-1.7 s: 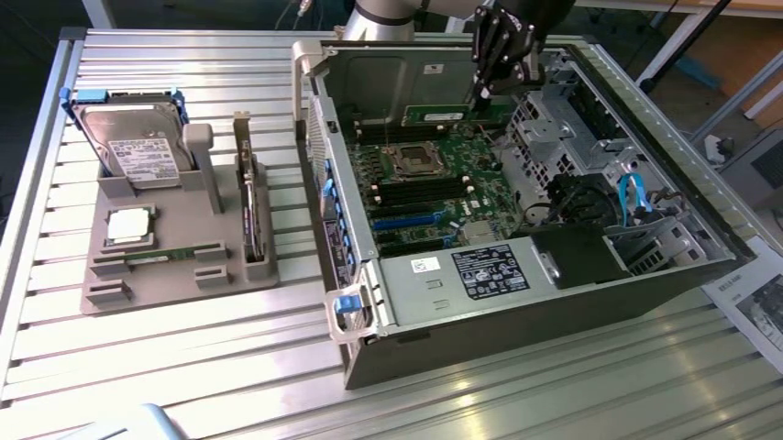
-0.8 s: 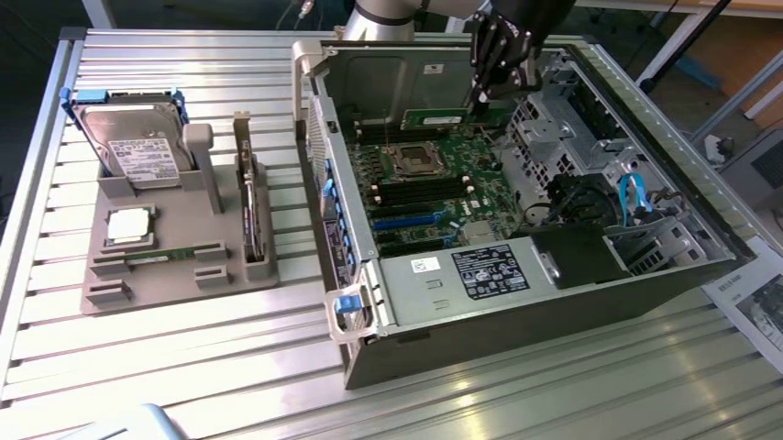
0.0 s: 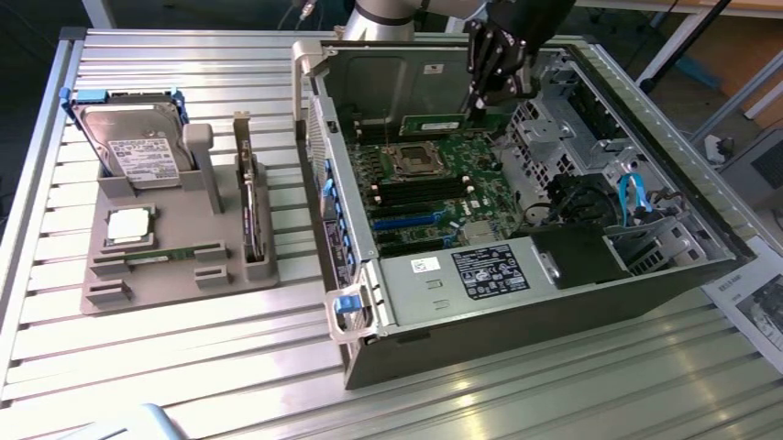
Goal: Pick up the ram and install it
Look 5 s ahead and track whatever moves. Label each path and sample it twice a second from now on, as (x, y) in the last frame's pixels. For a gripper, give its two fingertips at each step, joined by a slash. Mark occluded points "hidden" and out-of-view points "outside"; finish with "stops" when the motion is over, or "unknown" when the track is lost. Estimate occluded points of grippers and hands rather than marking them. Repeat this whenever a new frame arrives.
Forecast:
green RAM stick: (453, 123) (450, 128) (448, 133) (446, 137) (444, 141) (442, 146) (440, 150) (438, 154) (436, 158) (435, 163) (433, 167)
black robot gripper: (471, 122)/(465, 117) (469, 127)/(463, 122) (466, 131)/(460, 126) (463, 136)/(457, 131) (461, 140)/(455, 135) (459, 144)/(453, 140) (457, 149)/(451, 144) (455, 153)/(449, 148) (453, 157)/(447, 152) (451, 162)/(446, 157) (449, 166)/(444, 161)

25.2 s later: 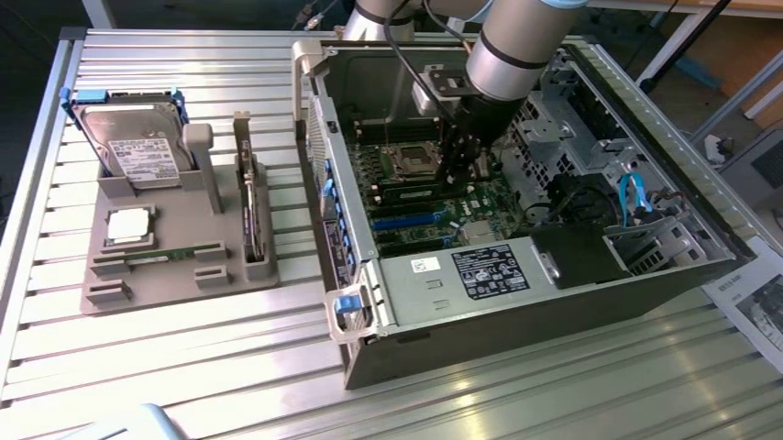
black robot gripper: (444, 191)/(437, 180) (448, 181)/(440, 171) (451, 172)/(443, 163) (456, 162)/(447, 153) (460, 154)/(450, 144) (463, 147)/(453, 137) (467, 140)/(456, 130) stops

